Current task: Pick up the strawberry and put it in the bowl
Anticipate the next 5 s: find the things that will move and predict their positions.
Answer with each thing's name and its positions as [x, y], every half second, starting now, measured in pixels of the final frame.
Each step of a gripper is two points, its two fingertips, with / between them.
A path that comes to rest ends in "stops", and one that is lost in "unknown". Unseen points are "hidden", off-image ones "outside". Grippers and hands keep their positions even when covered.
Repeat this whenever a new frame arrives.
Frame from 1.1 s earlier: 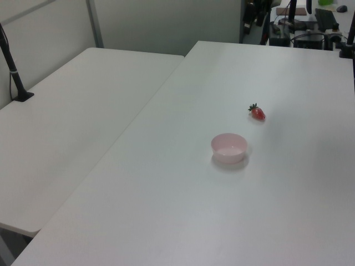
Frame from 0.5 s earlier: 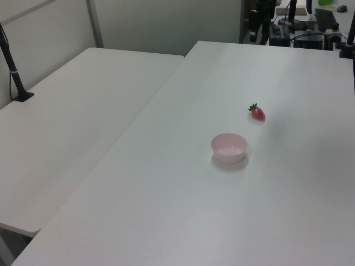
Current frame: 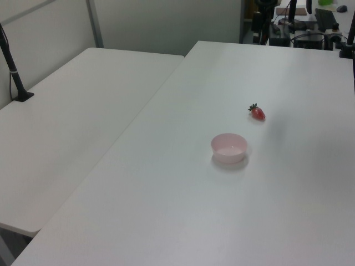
red strawberry: [257, 113] [257, 113] [257, 113] [257, 113] [257, 113] [262, 113] [265, 112] [266, 112] [271, 97] [259, 91] [248, 115]
gripper: [265, 35]/[257, 44] [271, 47]/[264, 56] [263, 75]/[254, 85] [260, 99]/[251, 110] [258, 109]/[251, 120] [256, 113]/[254, 116] [256, 114]/[254, 115] [256, 114]/[255, 115] [262, 97]/[261, 98] [249, 92]/[249, 92] [238, 118]/[238, 118]

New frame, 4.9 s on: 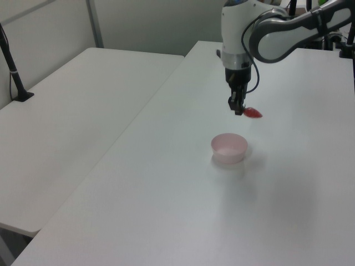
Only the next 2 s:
red strawberry: [251, 112] [231, 132] [226, 150] stops
gripper: [240, 115]/[239, 116] [218, 131]/[217, 132] [221, 140]/[215, 146] [230, 121]/[216, 135] [251, 66]/[243, 77]

